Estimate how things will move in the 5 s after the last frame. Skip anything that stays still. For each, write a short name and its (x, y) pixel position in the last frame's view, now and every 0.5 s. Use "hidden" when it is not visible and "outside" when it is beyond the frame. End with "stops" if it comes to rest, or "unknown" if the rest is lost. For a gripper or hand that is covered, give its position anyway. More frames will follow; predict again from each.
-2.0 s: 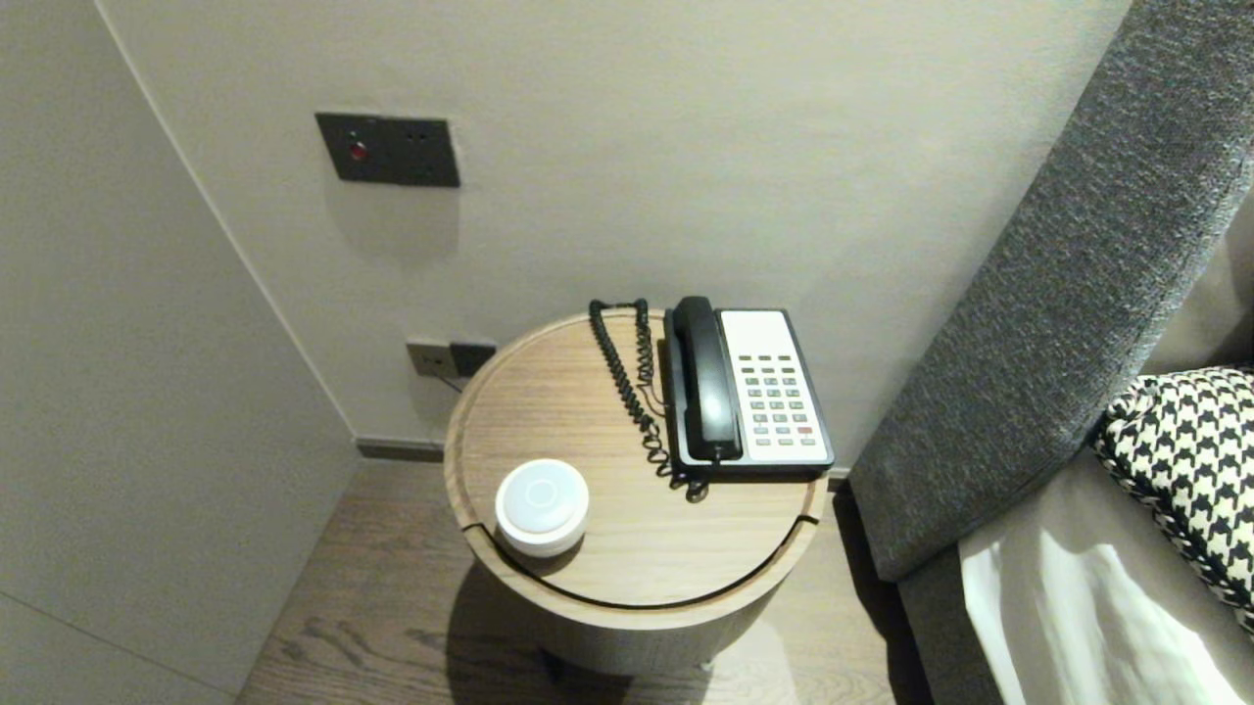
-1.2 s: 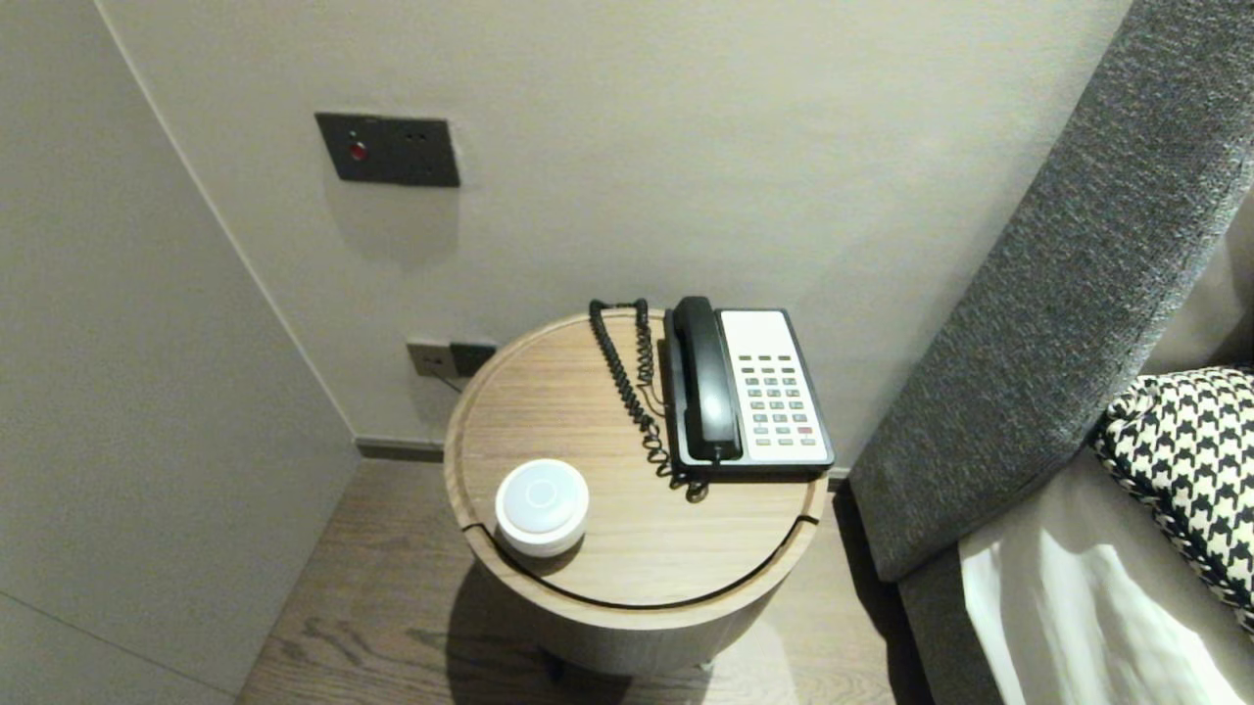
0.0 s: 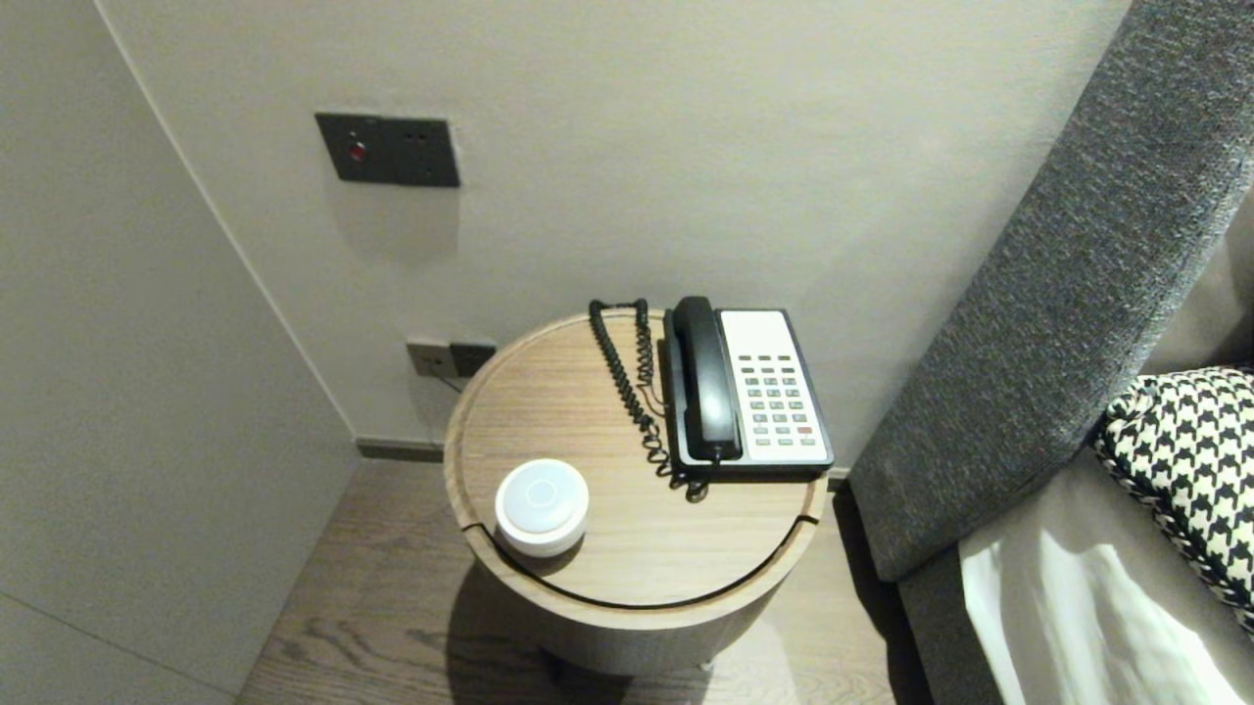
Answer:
robot's left gripper: outside outside outside (53, 337) (285, 315) (458, 326) (595, 439) (636, 533) (645, 562) (649, 569) (645, 586)

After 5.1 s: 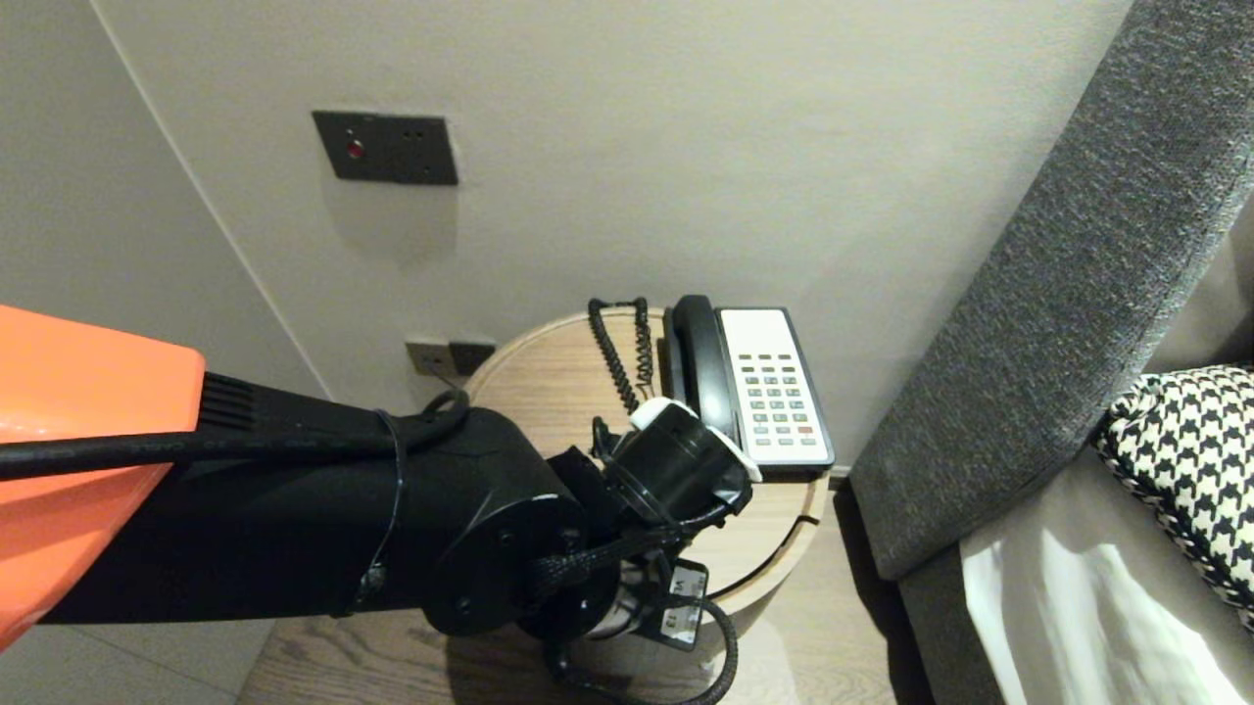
wooden drawer with curved front: (639, 568) (639, 568) (639, 574) (639, 575) (639, 576) (639, 576) (640, 588) (642, 615) (644, 636) (647, 655) (649, 671)
robot's left gripper: (645, 589) (644, 605) (639, 618) (632, 645) (644, 594) (623, 583) (615, 622) (597, 664) outside outside outside

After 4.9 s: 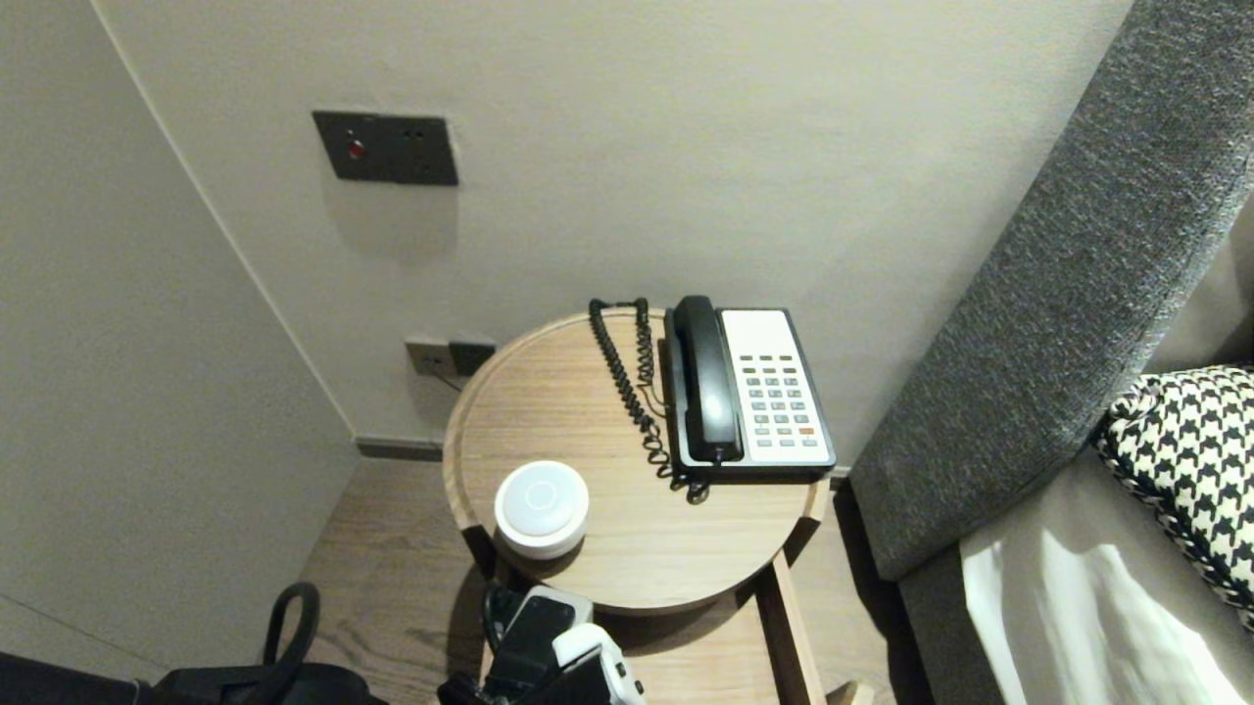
robot's left gripper: outside outside outside (459, 668) (386, 534) (316, 438) (384, 410) (447, 471) (503, 485) (526, 499) (519, 498)

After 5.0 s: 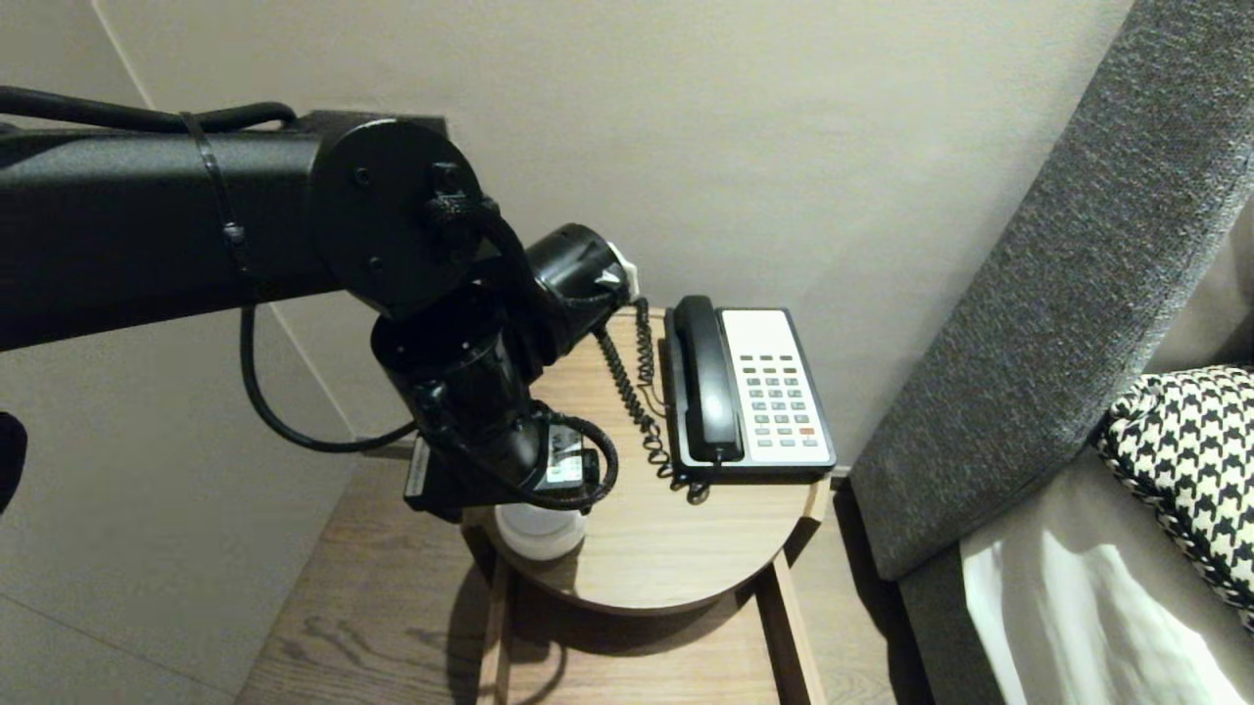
robot's left gripper: (519, 498) (532, 494) (533, 503) (542, 514) (546, 523) (547, 520) (549, 520) (547, 515) (557, 523) (567, 656) outside

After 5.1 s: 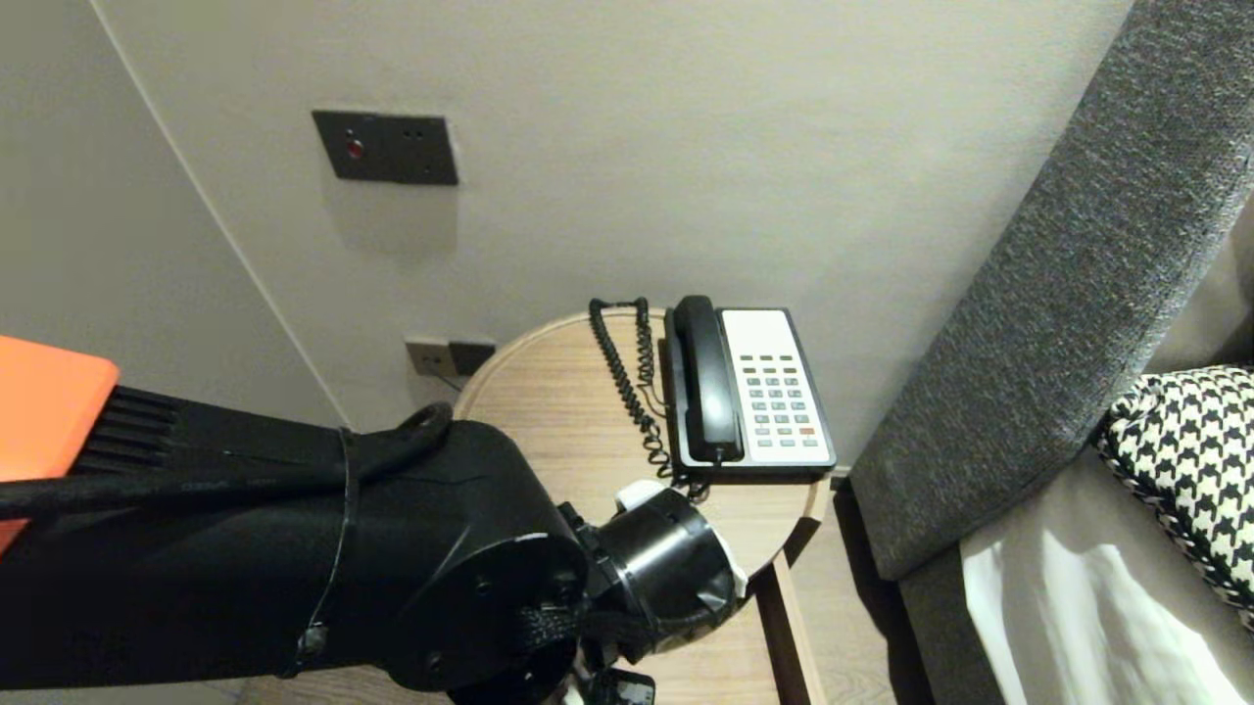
robot's left gripper: outside outside outside outside outside outside outside outside (621, 696) (622, 692) outside

